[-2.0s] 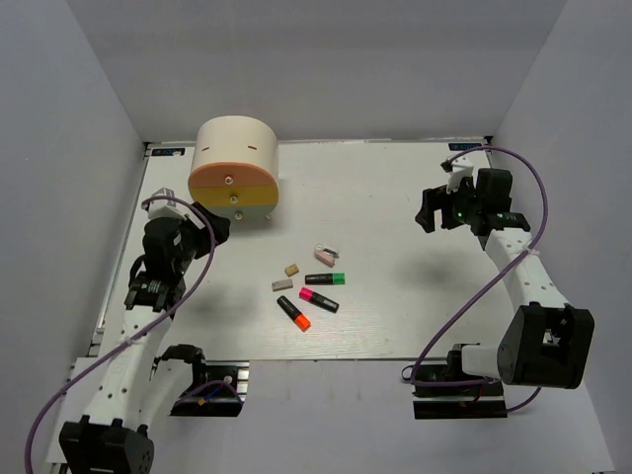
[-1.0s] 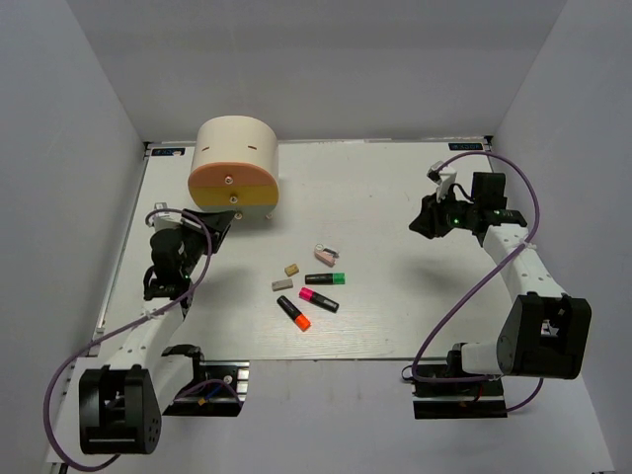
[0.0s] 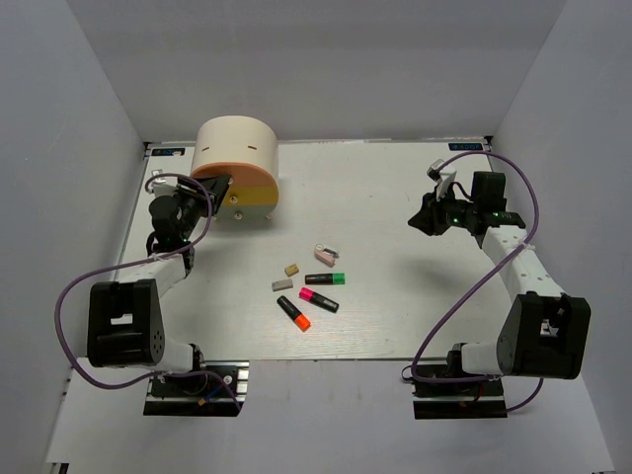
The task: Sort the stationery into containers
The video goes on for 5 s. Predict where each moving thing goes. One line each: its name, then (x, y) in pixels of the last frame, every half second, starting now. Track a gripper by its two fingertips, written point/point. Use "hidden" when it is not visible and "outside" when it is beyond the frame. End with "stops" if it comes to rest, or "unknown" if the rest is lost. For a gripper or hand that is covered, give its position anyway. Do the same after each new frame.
orange drawer: (232, 175) (233, 173) (232, 184) (231, 189) stops
small pink stapler: (326, 255) (326, 255) (326, 255) (326, 255) (326, 255) (326, 255) hidden (315, 226) (276, 167) (233, 163) (231, 176)
robot's left gripper: (226, 184)/(228, 175) (229, 179)/(230, 175) (230, 193)/(230, 189) (230, 216)/(235, 201) (222, 231)/(229, 222) (222, 283)/(234, 269) (223, 290)/(234, 275) (224, 291)/(235, 276) (226, 290)/(237, 276) (226, 290)/(237, 276) (231, 282)/(242, 268)
robot's right gripper: (409, 221)/(413, 218) (409, 221)/(413, 217) (402, 226)/(415, 213) (390, 234)/(402, 219) (354, 243)/(363, 229) (323, 255)/(335, 237) (320, 258)/(327, 248) (318, 242)/(323, 234) (271, 173)/(276, 162) (230, 166)/(235, 155) (223, 172)/(234, 153)

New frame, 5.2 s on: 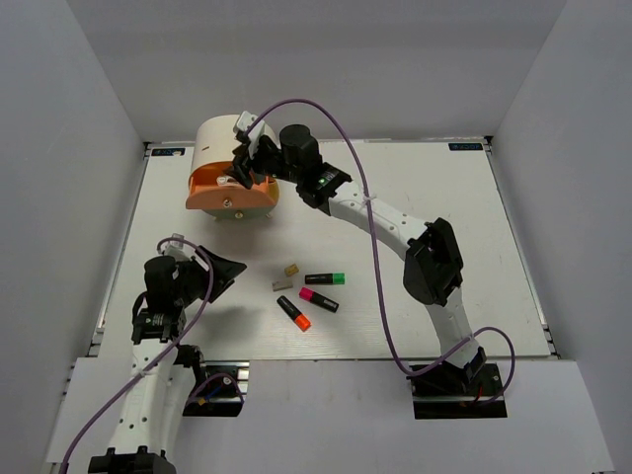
orange drawer: (231, 192) (231, 192) (231, 191) (231, 189) (232, 183) (232, 175) stops
robot's left gripper: (233, 278)/(244, 265) (233, 250)/(238, 246) (221, 225)/(236, 218) (219, 209)/(234, 201) (224, 200)/(237, 192) (229, 186)/(240, 178) (232, 184)/(242, 176) (232, 198)/(240, 194) (231, 205)/(241, 200) stops
robot's right gripper: (223, 170)/(233, 152) (270, 160)/(277, 149) (333, 226)/(344, 211) (345, 226)/(356, 213) (349, 228)/(359, 215) (351, 230)/(361, 218) (352, 230)/(362, 217) (353, 234)/(363, 222) stops

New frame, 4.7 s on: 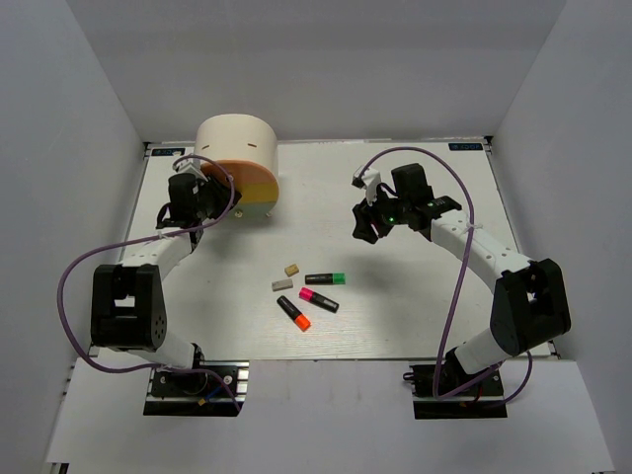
yellow drawer: (234, 194) (232, 202) (231, 206) stops
small tan eraser: (291, 270) (291, 270) (291, 270) (291, 270) (291, 270) (290, 268) (292, 258) (267, 210) (252, 190) (256, 197) hidden
robot's left gripper: (232, 198)/(238, 194) (231, 213)/(237, 211) (225, 231)/(242, 221) (223, 237)/(224, 236) (225, 266)/(237, 258) (232, 275)/(244, 265) (247, 278)/(254, 272) (258, 278)/(266, 274) (260, 278)/(270, 274) (265, 281)/(275, 277) (267, 282)/(280, 279)
robot's right gripper: (354, 234)/(364, 222) (351, 237)/(362, 221) (344, 247)/(351, 226) (309, 259)/(307, 248) (296, 278)/(290, 264) (292, 277)/(287, 262) (293, 261)/(292, 258) (265, 195)/(265, 191) (252, 193)/(252, 189) (252, 193)/(253, 186) (255, 198)/(256, 190)

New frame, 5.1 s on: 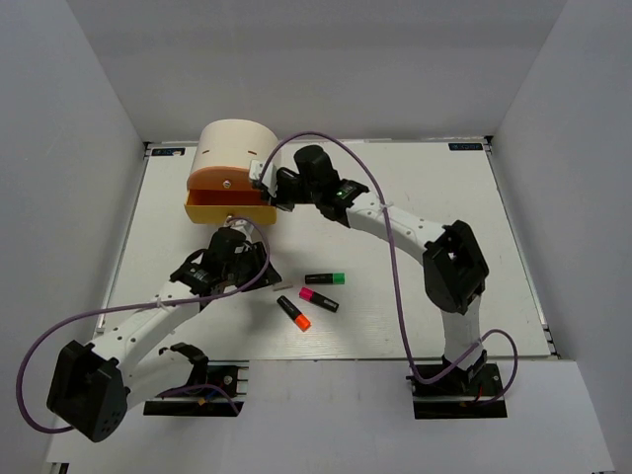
grey eraser: (282, 284) (282, 284) (282, 284) (282, 284) (287, 284) (281, 223) (252, 197) (247, 196) hidden hidden hidden
robot's left gripper: (268, 281)/(280, 278) (272, 282)/(286, 281) (281, 274)/(298, 280) (276, 278)/(292, 287) (288, 275)/(294, 278) (276, 210)/(282, 208) (237, 192)/(240, 186) (235, 192)/(237, 186) (235, 199)/(241, 181) (238, 204)/(238, 204) (232, 246)/(235, 237)
robot's right gripper: (259, 198)/(260, 192) (301, 195)/(303, 188) (343, 212)/(351, 198) (354, 221)/(363, 208) (357, 225)/(366, 212) (360, 238)/(370, 224) (361, 239)/(370, 225) (362, 240)/(372, 226) (362, 241)/(372, 227) (365, 237)/(365, 237) (364, 240)/(364, 240)

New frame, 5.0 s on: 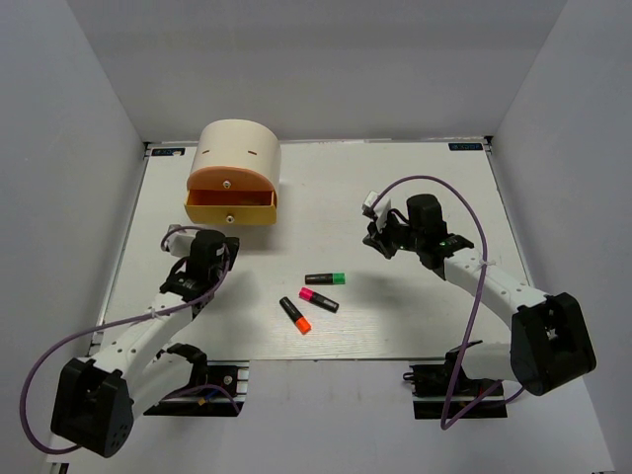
robot's left gripper: (232, 246)/(235, 238) (236, 235)/(239, 224) (237, 222)/(241, 210) (238, 218)/(242, 203) (240, 230)/(242, 225) (234, 225)/(236, 218) (233, 224)/(235, 214) (236, 218)/(236, 213) (235, 230)/(236, 226) (234, 250)/(239, 230) (228, 245)/(237, 234)
robot's right gripper: (364, 240)/(364, 240) (365, 239)/(365, 239) (365, 239)/(365, 238) (366, 239)/(366, 238) (366, 239)/(366, 238) (366, 238)/(367, 238) (367, 240)/(367, 239) (367, 240)/(367, 239) (367, 240)/(367, 240) (360, 253)/(367, 238) (343, 275)/(344, 256)

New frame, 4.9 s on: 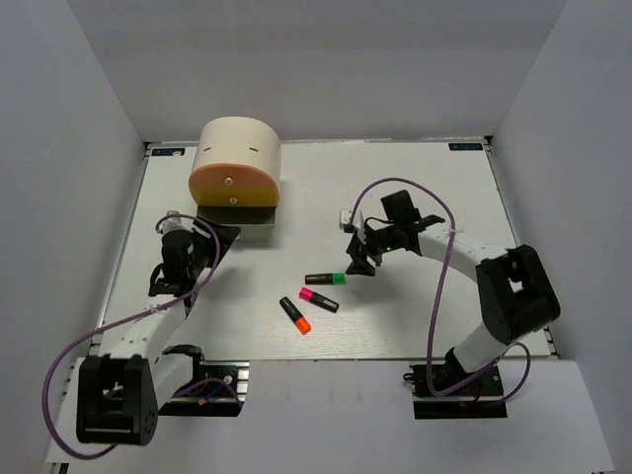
green-capped highlighter: (325, 278) (325, 278) (320, 269) (288, 232) (253, 208) (249, 215) (245, 218) stops
robot's left gripper: (228, 244)/(238, 228) (234, 272)/(238, 268) (233, 287)/(244, 277) (237, 297)/(248, 287) (237, 297)/(248, 286) (237, 297)/(249, 285) (238, 295)/(250, 283) (247, 295)/(259, 284) (268, 306)/(286, 298) (286, 313)/(312, 304) (288, 317)/(304, 312)
robot's right gripper: (345, 272)/(346, 253) (339, 291)/(337, 272) (334, 282)/(334, 274) (297, 223)/(297, 214) (261, 217)/(261, 208) (260, 215)/(261, 206) (263, 220)/(264, 209) (272, 206)/(272, 206) (319, 236)/(324, 225) (340, 232)/(347, 222) (347, 233)/(354, 224)

